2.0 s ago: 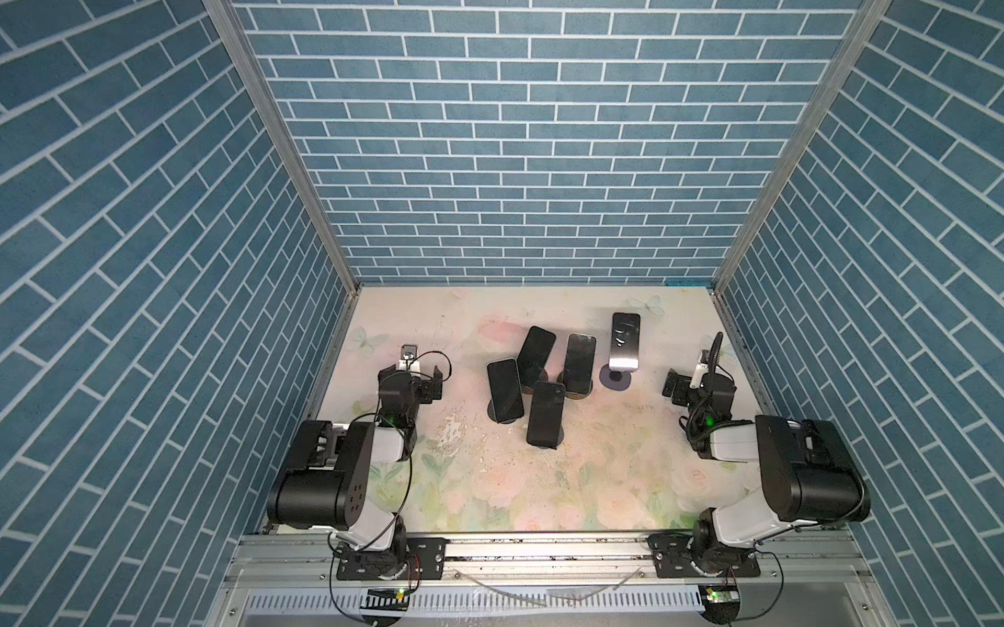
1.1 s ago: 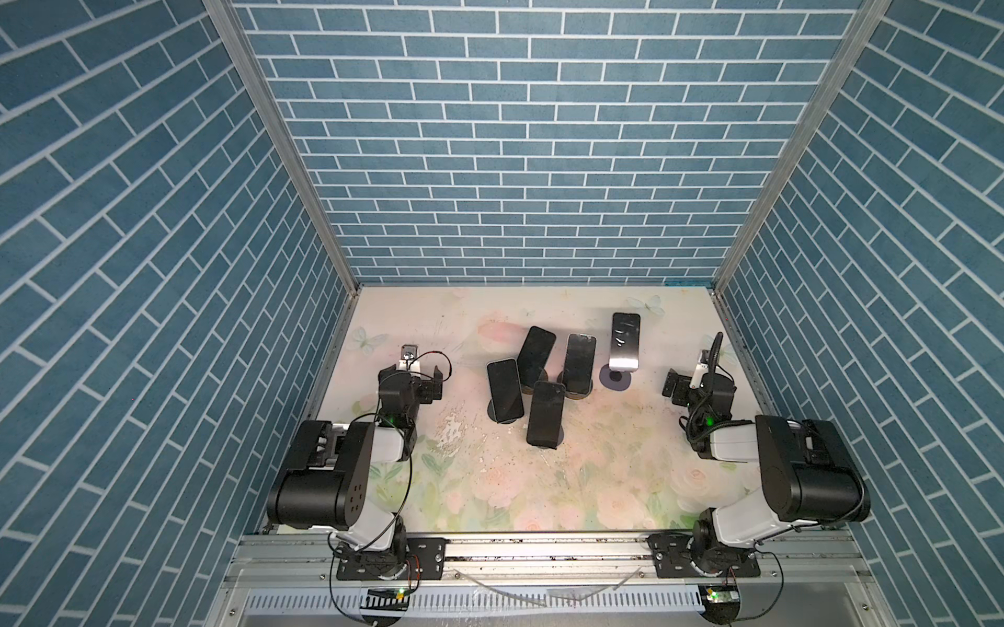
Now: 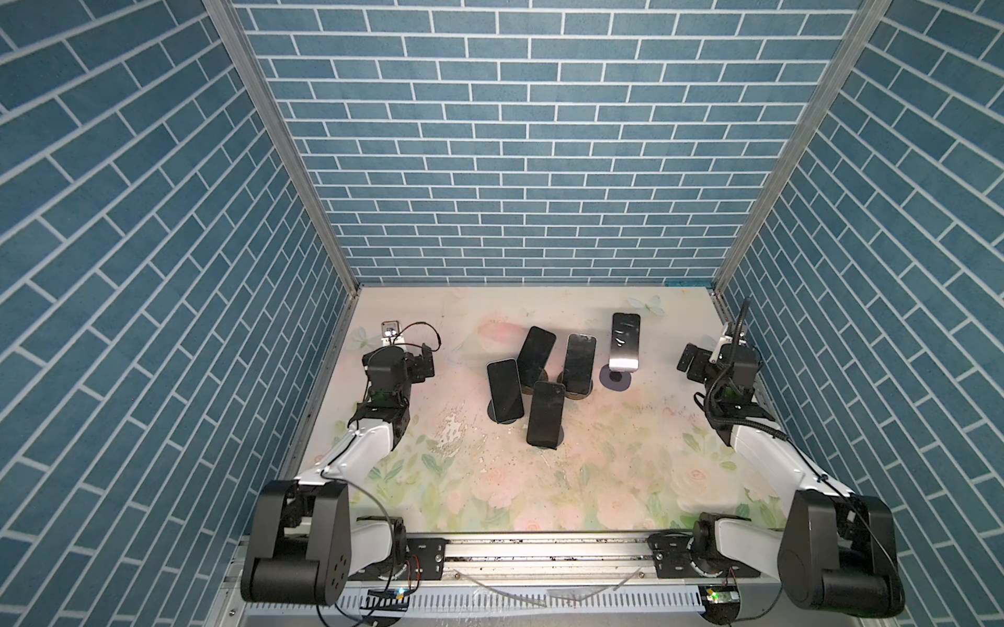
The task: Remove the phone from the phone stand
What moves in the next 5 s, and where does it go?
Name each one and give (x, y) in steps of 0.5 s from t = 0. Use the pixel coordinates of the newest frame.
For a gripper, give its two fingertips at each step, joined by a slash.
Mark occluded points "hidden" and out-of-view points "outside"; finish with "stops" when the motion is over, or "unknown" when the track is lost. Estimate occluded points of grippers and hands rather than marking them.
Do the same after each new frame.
black smartphone: (624, 342) (624, 342) (624, 342) (624, 342) (624, 342) (626, 339) (632, 329) (645, 336) (672, 374) (673, 397) (664, 410)
robot's left gripper: (384, 350)/(424, 345) (439, 361)/(480, 365) (463, 375)/(504, 385) (467, 373)/(507, 383) (467, 370)/(508, 380) (465, 368)/(507, 378) (464, 368)/(506, 378) (463, 370)/(505, 380) (466, 370)/(508, 381) stops
robot's right gripper: (688, 345)/(729, 357) (651, 341)/(690, 352) (617, 341)/(654, 347) (614, 336)/(651, 341) (610, 334)/(646, 339) (608, 337)/(640, 340) (610, 338)/(636, 340) (633, 311)/(662, 315) (666, 366)/(697, 371) (660, 389)/(689, 394) (649, 404)/(678, 410)

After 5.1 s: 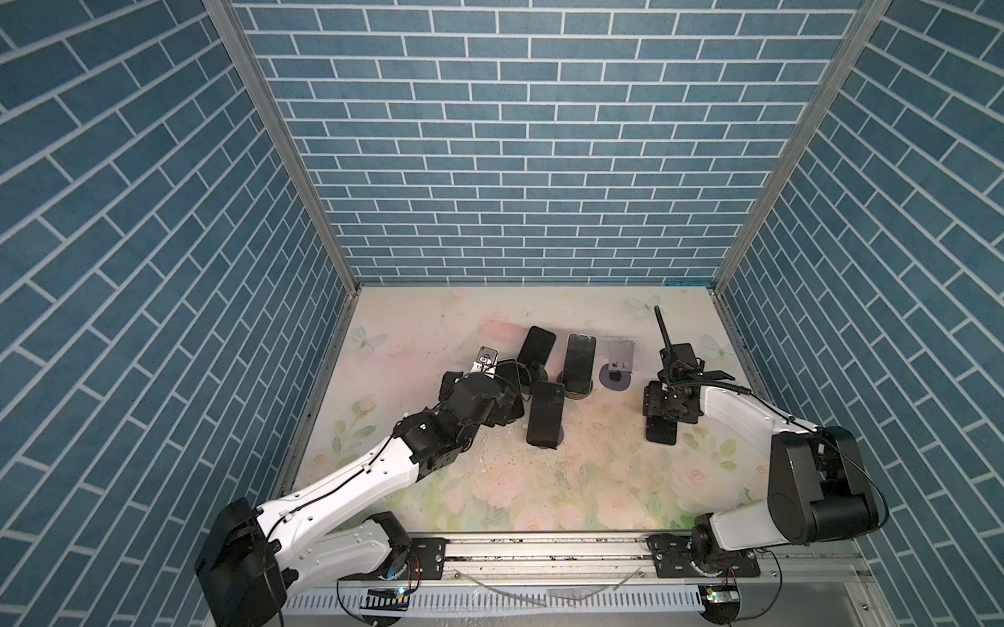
black smartphone: (662, 414) (644, 424) (626, 427) (611, 427) stops
robot's right gripper: (645, 408)/(673, 413) (627, 421)/(654, 423) (609, 422)/(636, 425) (595, 426)/(621, 427) (591, 424)/(617, 423) (594, 433)/(621, 432) (592, 432)/(619, 431) (592, 432)/(619, 430) (592, 432)/(619, 431) (591, 432)/(621, 431) (591, 419)/(623, 417)

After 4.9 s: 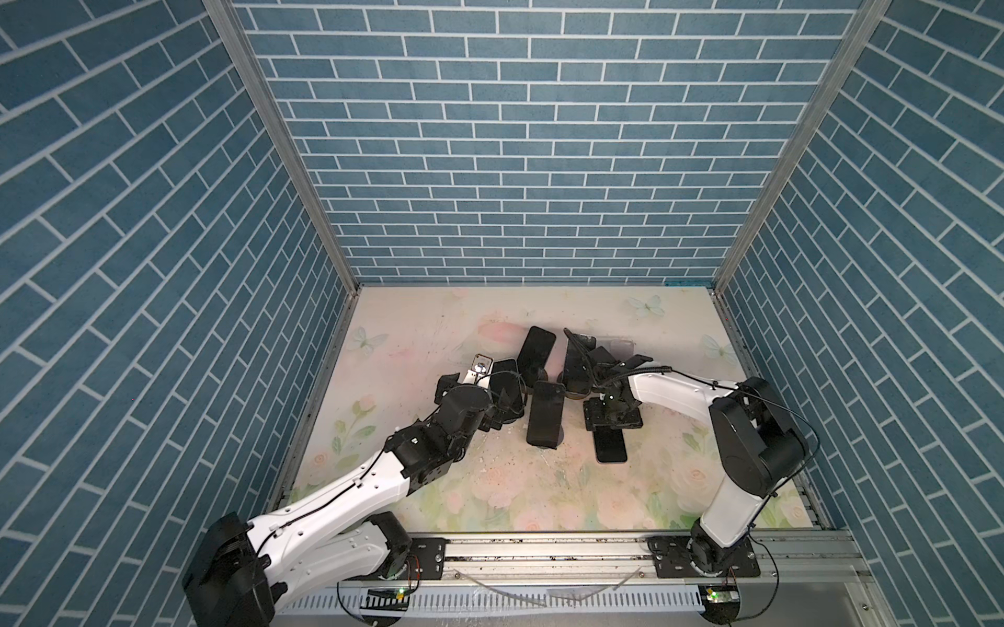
purple phone stand: (618, 367) (618, 367) (618, 367) (617, 364) (613, 343) stops
robot's left gripper: (462, 376)/(503, 391) (460, 376)/(501, 391) (458, 377)/(500, 391) (456, 379)/(497, 393) (458, 378)/(499, 393) (458, 378)/(499, 394) (456, 376)/(497, 391) (456, 377)/(498, 391) (463, 381)/(505, 393) (516, 382)/(557, 398) (527, 401)/(567, 414)
robot's right gripper: (591, 427)/(622, 426) (610, 390)/(645, 390) (608, 361)/(642, 363) (610, 360)/(630, 361) (606, 339)/(626, 340) (603, 341)/(630, 340) (610, 326)/(641, 326) (602, 336)/(638, 336) (587, 347)/(623, 348) (605, 359)/(643, 359) (641, 370)/(682, 376)

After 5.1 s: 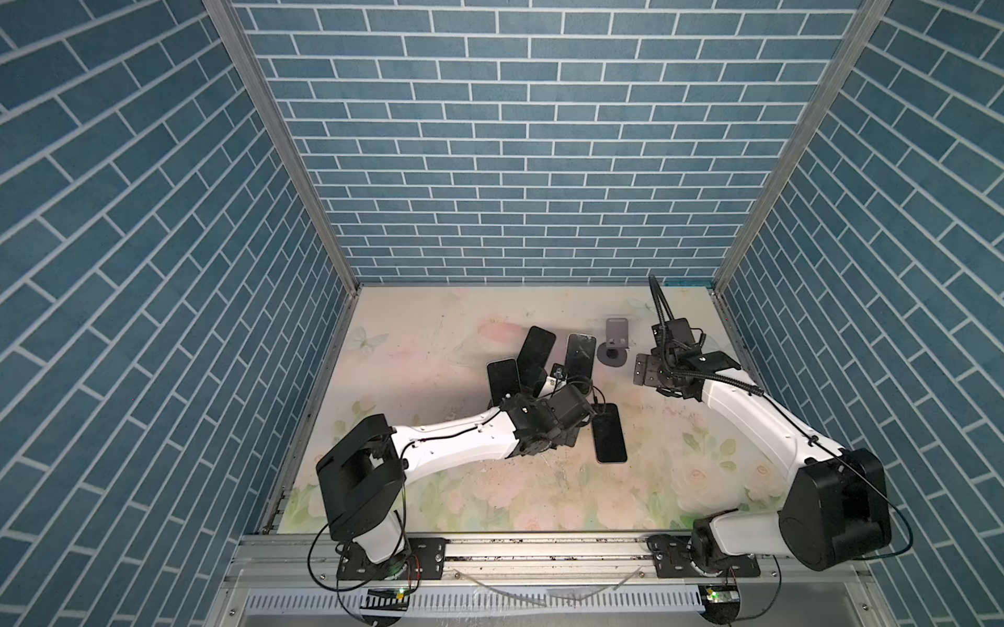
black smartphone: (546, 414) (546, 414) (546, 414) (533, 414) (504, 414) (476, 414) (450, 423) (456, 429) (459, 436) stops
robot's left gripper: (530, 406)/(570, 420) (535, 411)/(571, 426) (538, 409)/(566, 421) (539, 402)/(567, 416) (526, 383)/(557, 396) (467, 388)/(500, 392) (436, 413)/(468, 409) (441, 429)/(471, 424) (444, 434)/(474, 433) stops

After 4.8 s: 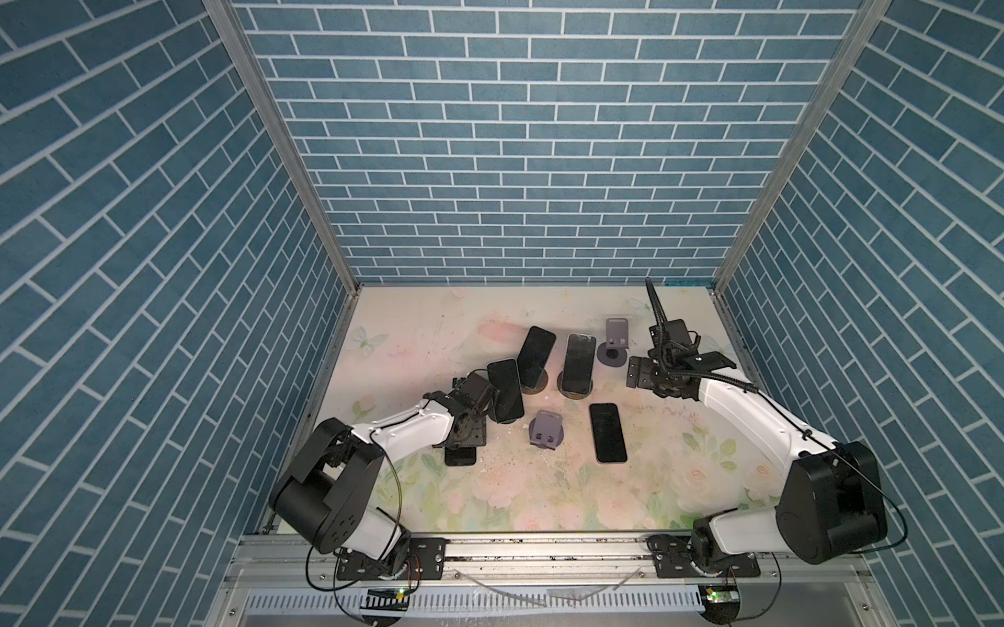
purple phone stand: (546, 429) (546, 429) (546, 429) (546, 429) (546, 429) (546, 429) (546, 429) (546, 429) (546, 429) (552, 424) (585, 407)
robot's right gripper: (631, 374)/(669, 381) (632, 377)/(669, 384) (630, 378)/(668, 385) (619, 384)/(657, 389) (589, 397)/(627, 399) (546, 407)/(585, 405) (531, 414)/(570, 413) (530, 412)/(564, 416) (536, 416)/(559, 420) (541, 417)/(564, 419) (579, 390)/(603, 394)

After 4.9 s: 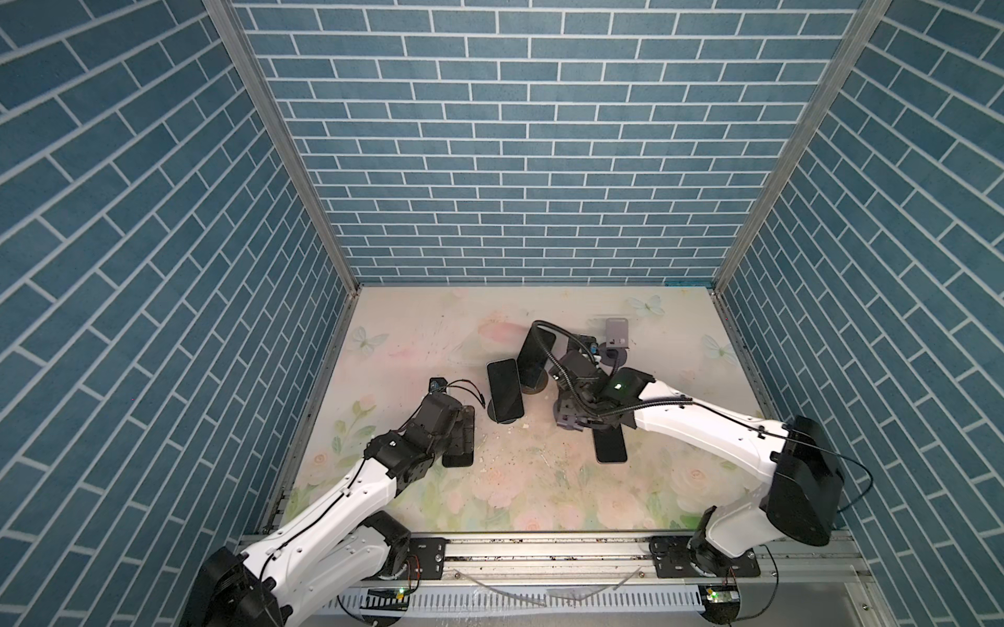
purple phone stand: (573, 409) (634, 397) (651, 372) (650, 354) stops
robot's left gripper: (435, 427)/(470, 426) (437, 424)/(472, 424) (435, 418)/(471, 418) (432, 420)/(468, 420) (432, 414)/(473, 415) (436, 408)/(478, 411) (439, 402)/(482, 404) (452, 392)/(495, 392) (473, 385)/(514, 382) (484, 381)/(524, 378) (489, 380)/(528, 375)
robot's right gripper: (563, 396)/(587, 399) (634, 380)/(658, 386) (646, 374)/(668, 377) (640, 344)/(660, 344) (634, 345)/(661, 343) (642, 329)/(676, 330) (656, 346)/(692, 352) (661, 360)/(698, 369) (662, 369)/(699, 378) (660, 375)/(697, 384) (659, 377)/(696, 386)

